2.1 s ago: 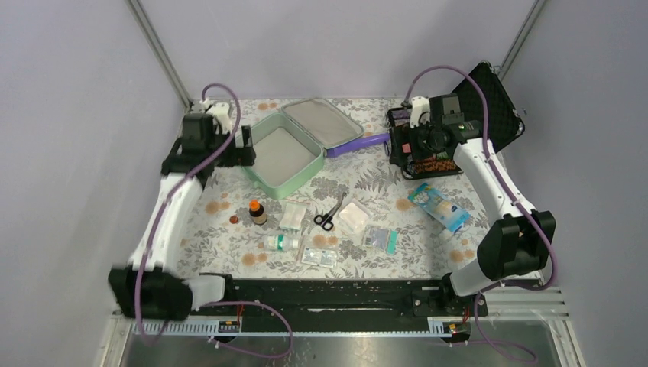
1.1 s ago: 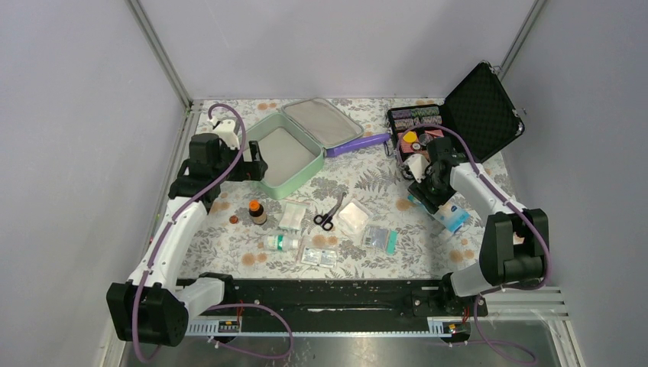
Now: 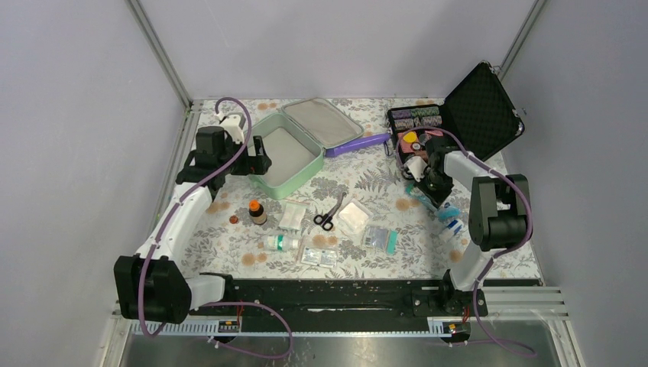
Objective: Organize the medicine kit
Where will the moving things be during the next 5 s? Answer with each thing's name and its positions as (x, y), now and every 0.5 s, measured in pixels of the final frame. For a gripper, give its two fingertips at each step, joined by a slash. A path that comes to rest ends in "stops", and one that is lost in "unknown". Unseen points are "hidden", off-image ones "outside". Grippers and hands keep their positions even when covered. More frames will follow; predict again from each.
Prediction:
blue printed packet: (433, 202) (384, 164) (352, 142) (323, 125) (318, 121) (300, 126) (264, 144) (272, 142) (265, 148) stops
robot's left gripper: (244, 161)/(270, 161) (256, 148)/(280, 151) (291, 121)/(306, 124) (307, 129)/(316, 130) (314, 126)/(314, 126) (265, 121)/(265, 120) (252, 149)/(252, 149) (256, 152)/(256, 152) (239, 154)/(252, 146) (244, 125)/(267, 117) (249, 139)/(271, 133)
robot's right gripper: (436, 206)/(436, 206) (390, 170)/(390, 170) (360, 140)/(360, 140) (345, 131)/(345, 131) (342, 130)/(342, 130) (358, 144)/(373, 124) (362, 156)/(381, 142) (364, 162)/(383, 149) (366, 165)/(384, 151) (368, 181)/(382, 165) (358, 213)/(361, 200)

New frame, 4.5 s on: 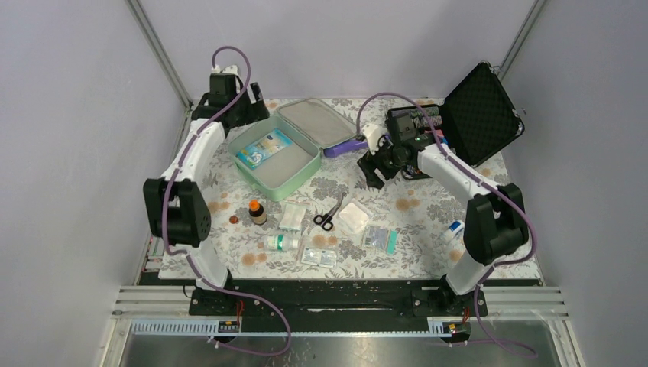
square white gauze packet: (353, 217) (353, 217) (353, 217) (352, 196) (328, 124) (321, 113) (312, 118) (279, 124) (271, 138) hidden hidden
robot's left gripper: (245, 120)/(268, 113) (249, 140)/(271, 134) (247, 136)/(269, 130) (261, 134)/(281, 130) (301, 104)/(313, 105) (310, 112)/(314, 114) (306, 118)/(306, 118) (260, 120)/(260, 120) (254, 131)/(254, 132) (261, 122)/(262, 123) (263, 126)/(264, 126)
robot's right gripper: (368, 185)/(381, 169) (358, 213)/(361, 200) (361, 211)/(362, 209) (369, 180)/(369, 180) (340, 124)/(340, 124) (335, 113)/(335, 113) (333, 124)/(346, 114) (352, 141)/(367, 133) stops

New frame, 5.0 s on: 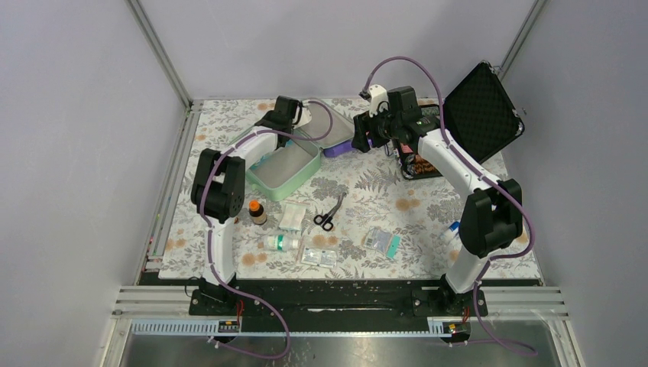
robot's left gripper: (263, 126)/(263, 126) (270, 131)/(270, 132) (271, 136)/(277, 143) (258, 131)/(276, 144) (268, 192)/(273, 209) (293, 204)/(296, 218) (297, 206)/(299, 221) (298, 215)/(299, 218) (304, 181)/(305, 181) (284, 201)/(293, 213) (273, 208)/(286, 214)
robot's right gripper: (352, 145)/(367, 137) (354, 147)/(368, 139) (354, 148)/(369, 139) (357, 153)/(372, 144) (364, 167)/(378, 158) (370, 183)/(384, 173) (371, 185)/(385, 174) (368, 183)/(382, 173) stops

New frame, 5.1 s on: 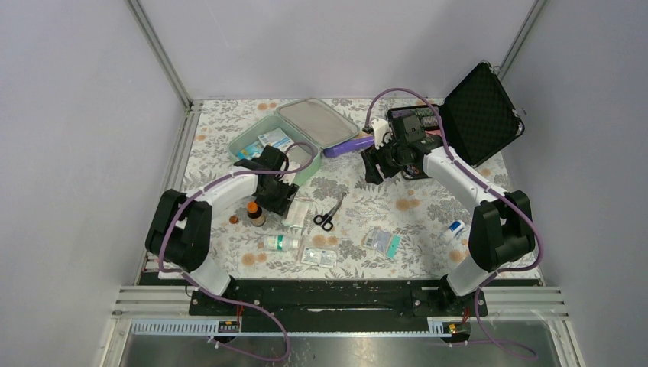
small bag of white dressing: (296, 214) (297, 214) (299, 215) (298, 214) (297, 198) (296, 155) (284, 127) (260, 149) (257, 155) stops
robot's left gripper: (273, 210)/(286, 216) (279, 212)/(287, 216) (275, 217)/(288, 224) (278, 222)/(289, 225) (285, 215)/(286, 215) (298, 152)/(298, 152) (261, 127)/(261, 127) (252, 151)/(253, 151) (251, 157)/(251, 157) stops
robot's right gripper: (367, 180)/(381, 170) (367, 180)/(380, 169) (366, 180)/(380, 170) (366, 179)/(379, 170) (365, 179)/(379, 170) (365, 179)/(379, 169) (365, 172)/(379, 161) stops

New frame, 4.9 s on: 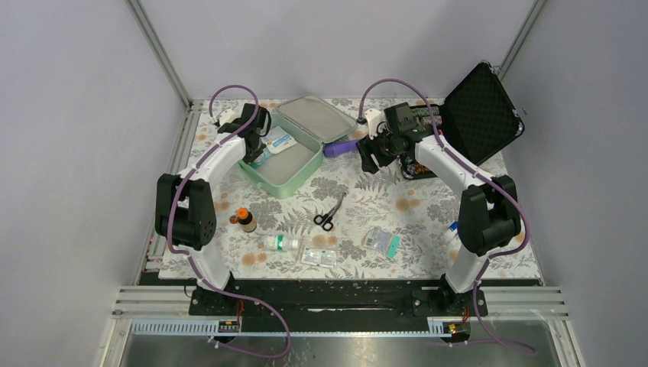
clear bag with two wipe sachets: (319, 258) (319, 258) (319, 258) (319, 258) (319, 258) (319, 258) (319, 258) (319, 258) (319, 258) (319, 257) (321, 234)
robot's left gripper: (251, 157)/(251, 157) (251, 160)/(251, 159) (247, 161)/(252, 158) (243, 147)/(254, 143) (242, 157)/(247, 154) (242, 162)/(247, 160) (248, 136)/(264, 132) (298, 177)/(303, 191) (320, 226)/(317, 239) (332, 242)/(331, 248) (334, 224)/(334, 224)
robot's right gripper: (363, 169)/(377, 158) (363, 169)/(377, 158) (363, 169)/(377, 158) (363, 169)/(377, 158) (363, 169)/(377, 158) (364, 169)/(377, 159) (364, 171)/(378, 160) (370, 179)/(384, 168) (380, 169)/(396, 161) (385, 172)/(403, 165) (388, 172)/(405, 165)

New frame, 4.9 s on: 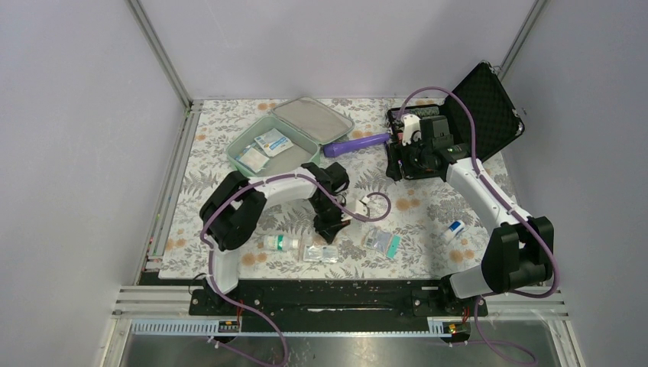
clear bag with two wipe sachets: (320, 252) (324, 181) (298, 142) (291, 155) stops
robot's left gripper: (331, 242)/(331, 243) (331, 182)/(331, 182) (301, 113)/(302, 113) (293, 144)/(293, 144) (286, 138)/(294, 141) (289, 149)/(294, 151) (283, 147)/(295, 149) (285, 132)/(298, 135) (282, 128)/(296, 128) (265, 131)/(281, 129) (258, 129)/(274, 127)
robot's right gripper: (387, 173)/(405, 166) (386, 162)/(403, 155) (380, 146)/(397, 140) (377, 140)/(394, 134) (378, 146)/(395, 140) (379, 149)/(395, 143) (379, 150)/(395, 144) (381, 154)/(397, 146) (385, 220)/(392, 205) (377, 236)/(381, 212) (376, 244)/(377, 222)

